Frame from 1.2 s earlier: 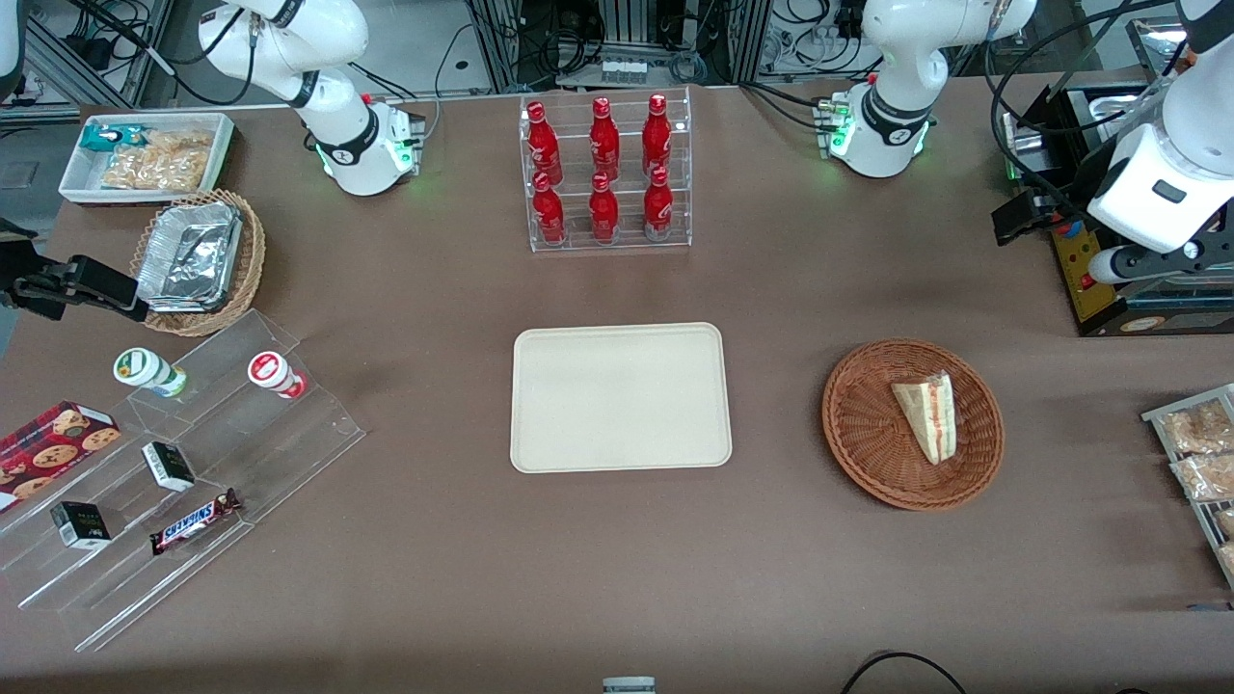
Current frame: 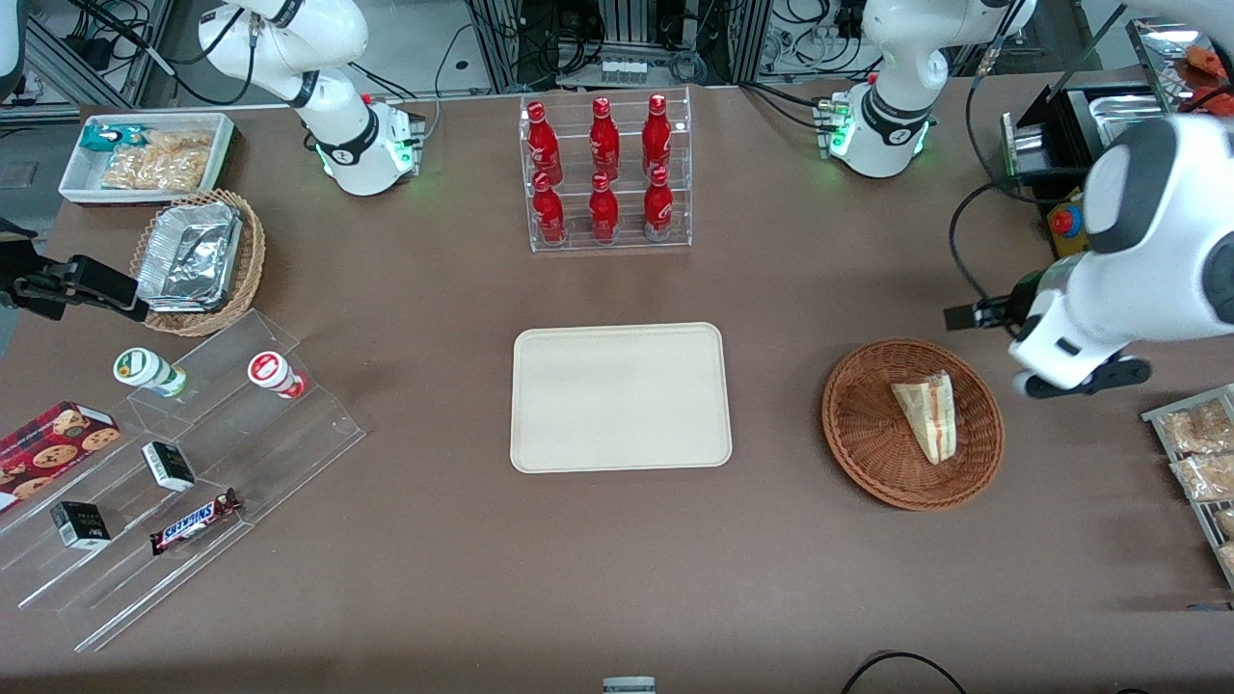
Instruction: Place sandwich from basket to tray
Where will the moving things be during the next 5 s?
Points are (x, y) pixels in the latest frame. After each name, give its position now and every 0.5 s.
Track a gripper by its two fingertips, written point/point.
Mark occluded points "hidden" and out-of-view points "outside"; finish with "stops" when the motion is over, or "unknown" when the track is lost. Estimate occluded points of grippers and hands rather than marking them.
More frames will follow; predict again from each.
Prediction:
triangular sandwich: (927, 414) (927, 414) (927, 414) (927, 414) (931, 419) (888, 424) (779, 423) (672, 419) (627, 408) stops
gripper: (954, 318)/(1022, 306) (905, 362)/(962, 353) (912, 382)/(965, 369) (904, 394)/(952, 378) (914, 395)/(935, 387) (896, 403)/(907, 399) (766, 383)/(775, 381) (662, 391)/(671, 389) (618, 374)/(627, 373) (603, 382)/(646, 376) (610, 404)/(665, 394)

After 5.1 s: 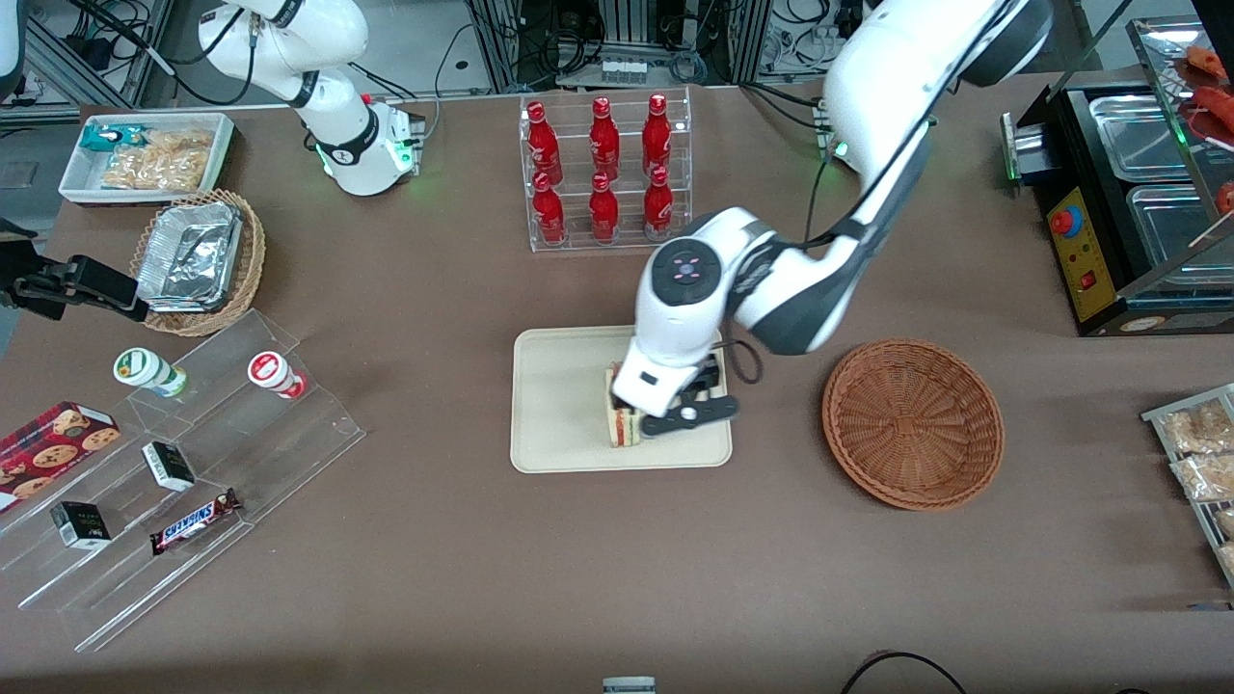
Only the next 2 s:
gripper: (634, 410)/(691, 396) (745, 397)/(807, 377) (899, 366)/(971, 354) (1012, 310)/(1092, 303) (1007, 258)/(1089, 251)

